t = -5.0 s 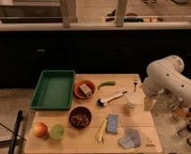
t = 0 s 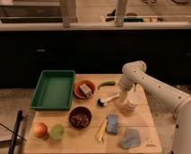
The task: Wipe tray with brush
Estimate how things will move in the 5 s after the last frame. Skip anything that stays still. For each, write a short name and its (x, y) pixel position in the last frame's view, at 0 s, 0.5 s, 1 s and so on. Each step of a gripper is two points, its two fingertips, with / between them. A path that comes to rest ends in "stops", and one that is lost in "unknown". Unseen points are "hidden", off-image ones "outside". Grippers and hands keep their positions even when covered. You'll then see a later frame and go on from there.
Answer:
robot gripper: (120, 103)/(123, 100) (120, 102)/(122, 100) (119, 102)/(121, 100) (118, 102)/(121, 99) (118, 102)/(120, 99) (117, 101)/(119, 99) (116, 101)/(118, 98) (116, 101)/(118, 98) (115, 101)/(117, 98) (114, 100)/(116, 97) (114, 100)/(115, 97)

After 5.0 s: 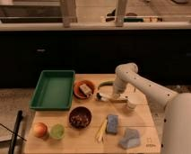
white dish brush with black bristles: (111, 97) (108, 96) (104, 95) (101, 93) (98, 92) (94, 91) (91, 89) (88, 88) (85, 87) (81, 85) (78, 84)
robot gripper: (114, 100)/(115, 97) (110, 99)/(112, 96) (107, 97)/(109, 94) (104, 96)/(105, 93) (101, 94)/(102, 91) (97, 93)/(99, 90) (94, 91)/(95, 88) (91, 90)/(92, 87) (88, 88)/(89, 85) (84, 87)/(85, 84) (81, 85)/(82, 82)

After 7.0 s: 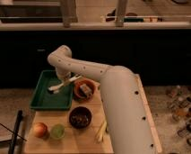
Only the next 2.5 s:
white dish brush with black bristles: (64, 84) (58, 87) (56, 91) (58, 89) (56, 90) (54, 92)
robot gripper: (66, 85)/(65, 82) (61, 87)/(60, 84) (59, 90)/(57, 87) (62, 88)/(60, 85) (60, 89)/(58, 86) (58, 91)/(56, 88)

